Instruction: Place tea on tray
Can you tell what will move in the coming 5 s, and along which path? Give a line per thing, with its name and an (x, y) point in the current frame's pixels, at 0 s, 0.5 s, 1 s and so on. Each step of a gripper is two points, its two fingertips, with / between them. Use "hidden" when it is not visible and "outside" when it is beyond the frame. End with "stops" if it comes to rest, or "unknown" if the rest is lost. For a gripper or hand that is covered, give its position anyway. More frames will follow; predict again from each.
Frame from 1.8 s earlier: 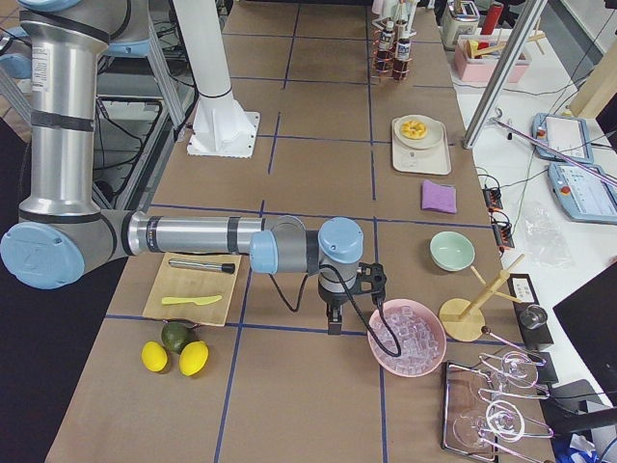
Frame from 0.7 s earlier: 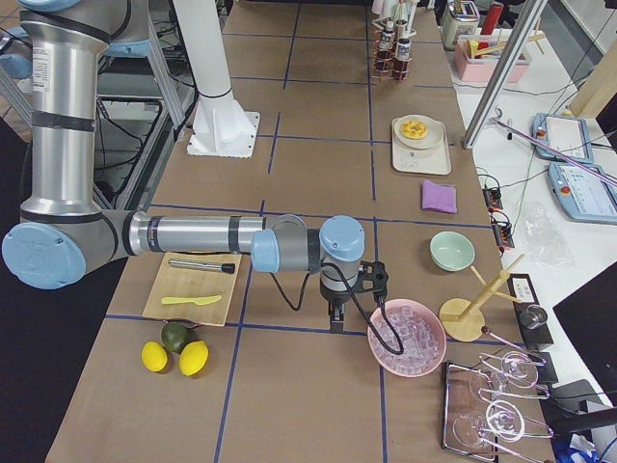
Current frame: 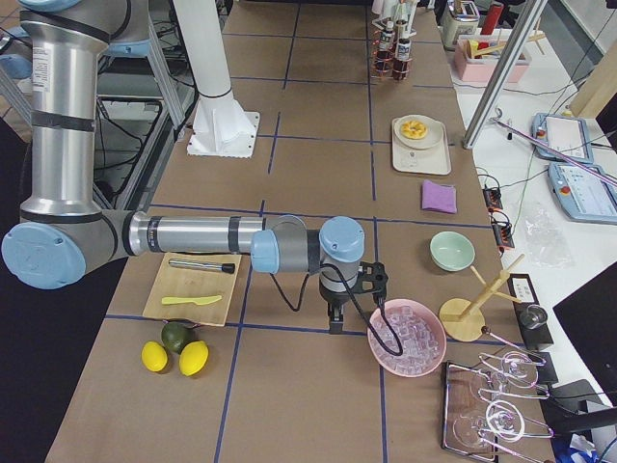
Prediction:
robot's left gripper: outside/(349, 1) outside outside outside/(373, 5) (381, 5)/(378, 15) (389, 9)/(390, 18) (387, 22)/(389, 30) stops

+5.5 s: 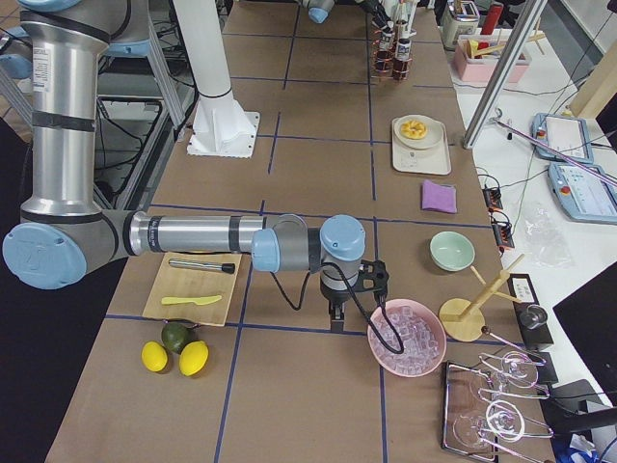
dark tea bottle with white cap: (385, 48) (385, 48) (385, 48) (385, 48) (385, 48) (385, 46) (385, 44) (386, 39) (387, 33) (386, 25) (384, 19)
robot's left gripper: (387, 25)/(387, 34) (388, 25)/(388, 32) (389, 24)/(390, 31) (390, 25)/(391, 31) (391, 26)/(391, 30) (394, 23)/(394, 26) (395, 20)/(395, 23) (395, 17)/(395, 20) (395, 13)/(395, 15) (395, 5)/(395, 8) outside

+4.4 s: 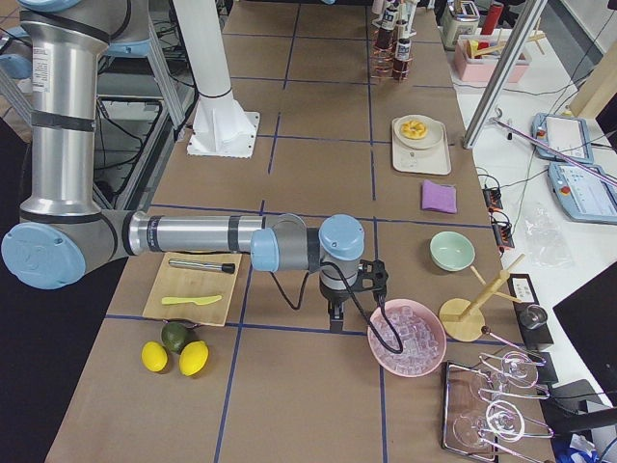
dark tea bottle with white cap: (387, 27) (385, 19) (379, 25) (374, 32) (367, 54) (360, 85) (355, 108) (352, 112) (350, 116) stops
robot's left gripper: (395, 7)/(395, 9) outside outside (383, 5)/(382, 7) (370, 35)/(369, 38) (364, 70)/(364, 75) (357, 89)/(358, 94) (355, 94)/(355, 99) (354, 94)/(355, 100) (350, 76)/(350, 88) (347, 66)/(345, 78)

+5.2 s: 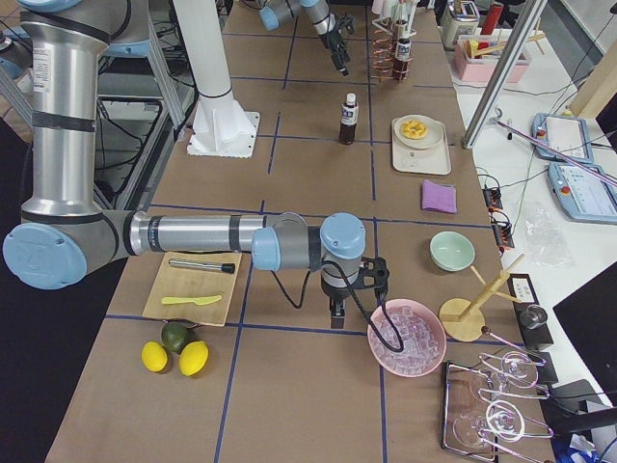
robot's left gripper: (346, 60)/(344, 73) (349, 23)/(345, 36) outside outside stops
robot's right gripper: (336, 287)/(337, 321) (338, 279)/(340, 312) (345, 257)/(350, 288) (358, 193)/(363, 221) (352, 123)/(353, 146) (345, 89)/(345, 109) (350, 78)/(351, 94) (354, 79)/(355, 93) (354, 87)/(355, 100) (352, 92)/(353, 103) (351, 94)/(352, 104)

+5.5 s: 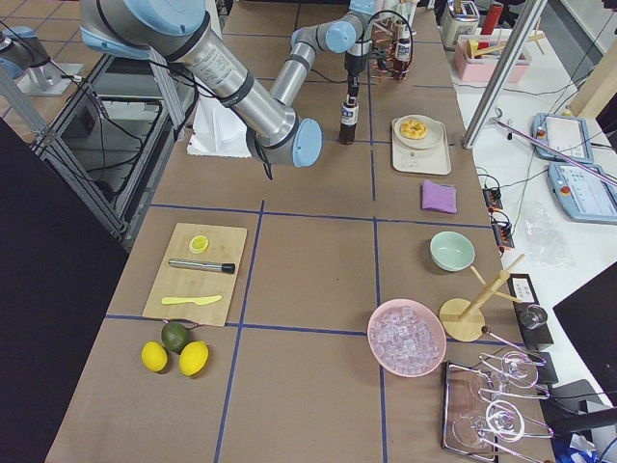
dark tea bottle with white cap: (348, 120) (363, 118) (377, 116) (401, 131) (416, 141) stops
robot's right gripper: (350, 96)/(351, 104) (352, 94)/(353, 99) (378, 92)/(379, 97) (417, 107)/(417, 113) (422, 117)/(423, 123) (419, 118)/(420, 123) (416, 119)/(417, 125) (420, 105)/(423, 121) (426, 116)/(431, 133) (401, 188)/(414, 211) (343, 279)/(353, 311)

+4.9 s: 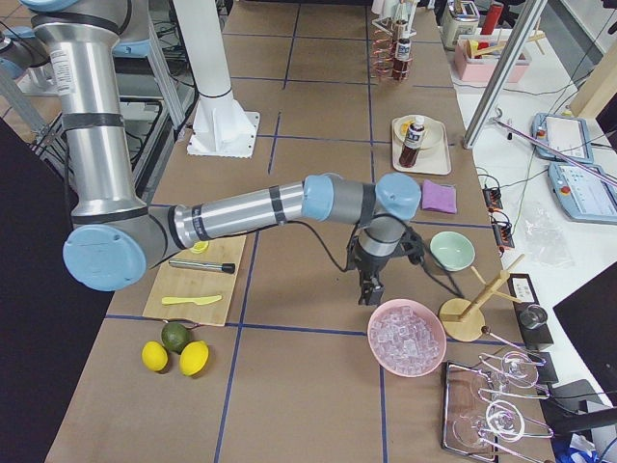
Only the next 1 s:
robot's right gripper: (350, 271)/(361, 302) (317, 305)/(320, 342) (321, 306)/(323, 343)

